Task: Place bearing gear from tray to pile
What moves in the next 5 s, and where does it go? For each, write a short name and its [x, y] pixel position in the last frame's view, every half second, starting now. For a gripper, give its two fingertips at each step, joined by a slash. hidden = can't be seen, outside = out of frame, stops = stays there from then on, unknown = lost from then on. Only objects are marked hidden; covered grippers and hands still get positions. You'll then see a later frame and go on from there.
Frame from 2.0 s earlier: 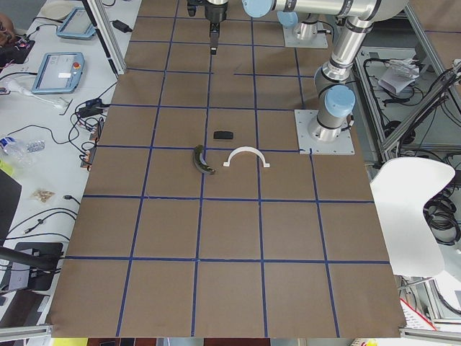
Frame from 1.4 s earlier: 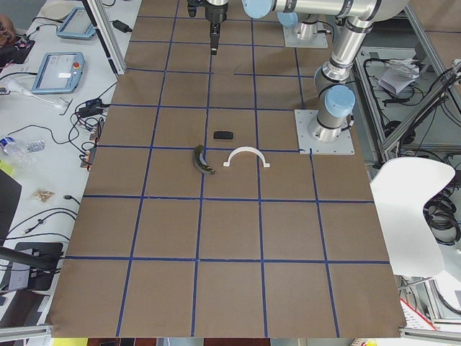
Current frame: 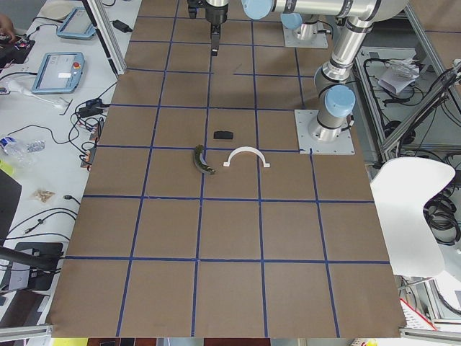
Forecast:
robot's left gripper: [214, 57]/[215, 41] [214, 57]/[214, 42] [214, 57]/[214, 42] [214, 58]/[214, 42] [214, 58]/[215, 42] [214, 58]/[215, 43] [214, 60]/[215, 45] [217, 71]/[216, 57] [222, 79]/[222, 66] [221, 82]/[222, 70] [221, 85]/[223, 73]
robot's right gripper: outside outside [205, 7]/[204, 5] [211, 34]/[211, 31] [219, 61]/[220, 58] [223, 72]/[224, 69] [215, 59]/[217, 48] [212, 26]/[211, 14] outside outside outside

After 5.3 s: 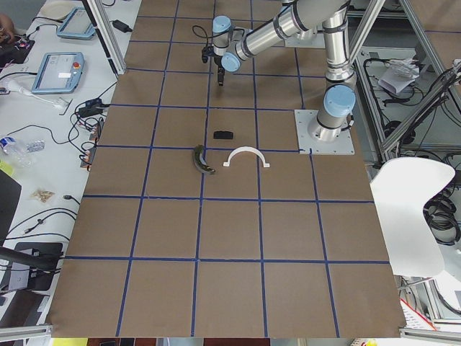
small black bearing gear: [222, 79] [222, 79] [222, 79] [222, 79] [221, 78] [218, 82] [213, 97] [210, 111] [212, 125] [215, 139] [217, 141]
small black bearing gear: hidden hidden hidden hidden hidden hidden hidden hidden hidden [216, 11] [223, 37]
robot's left gripper: [222, 85]/[223, 73] [221, 85]/[222, 74] [221, 86]/[222, 75] [220, 84]/[221, 75] [220, 81]/[220, 78] [218, 81]/[218, 77] [213, 92]/[214, 87] [209, 120]/[209, 115] [213, 139]/[214, 133] [215, 143]/[215, 137] [214, 145]/[215, 138]
robot's right gripper: outside outside outside outside outside outside outside outside outside [217, 7]/[216, 5] [223, 37]/[224, 34]

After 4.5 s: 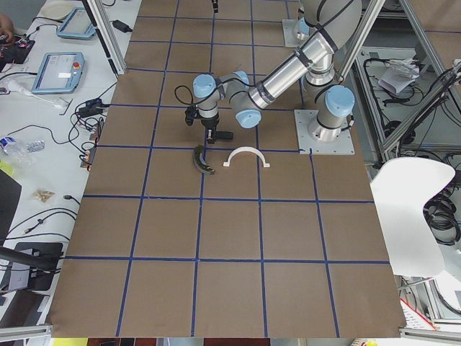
small black bearing gear: [216, 11] [223, 38] hidden hidden hidden [225, 76] stops
robot's left gripper: [215, 143]/[215, 138] [214, 145]/[215, 138] [212, 144]/[214, 129] [211, 126]/[212, 111] [212, 106]/[212, 92] [217, 93]/[215, 79] [220, 81]/[217, 68] [224, 79]/[222, 67] [225, 80]/[224, 69] stops
robot's right gripper: [217, 8]/[216, 5] [224, 38]/[224, 35] [229, 60]/[230, 57] [228, 68]/[229, 65] [222, 68]/[224, 58] [212, 41]/[211, 29] [212, 13]/[210, 2] outside outside outside outside

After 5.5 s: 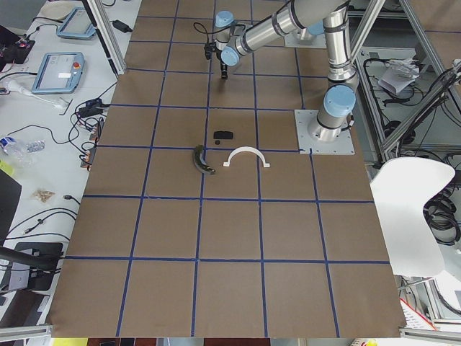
small black bearing gear: [225, 76] [223, 86] [220, 96] [220, 108] [223, 121] [225, 134] [227, 141] stops
robot's left gripper: [224, 77]/[224, 75] [222, 75]/[222, 72] [218, 88]/[219, 86] [220, 120]/[221, 117] [224, 138]/[225, 135] [225, 142]/[226, 138] [225, 144]/[227, 135] [222, 138]/[223, 123] [215, 100]/[215, 85] [217, 62]/[217, 47] [216, 54]/[217, 40]

